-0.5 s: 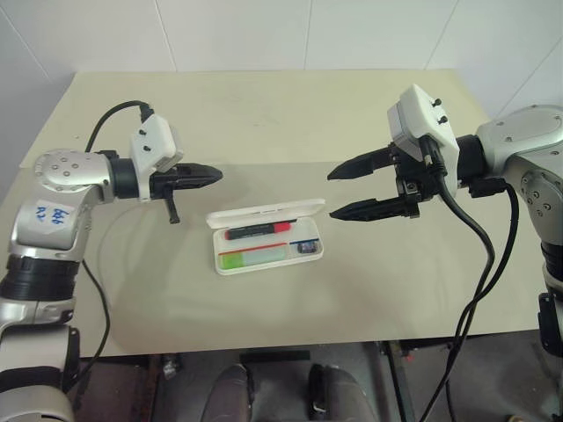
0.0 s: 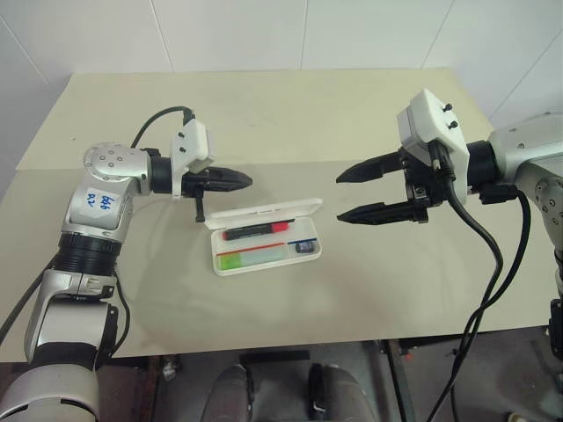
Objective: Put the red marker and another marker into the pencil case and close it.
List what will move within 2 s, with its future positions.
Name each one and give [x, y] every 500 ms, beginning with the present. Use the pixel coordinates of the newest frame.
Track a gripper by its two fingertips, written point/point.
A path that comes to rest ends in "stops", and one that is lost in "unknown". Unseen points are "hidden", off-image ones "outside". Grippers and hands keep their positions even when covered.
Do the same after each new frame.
left gripper: [252, 180]/[252, 183] [259, 201]/[258, 204] [281, 232]/[281, 236] [280, 236]/[279, 239] [262, 204]/[261, 207]

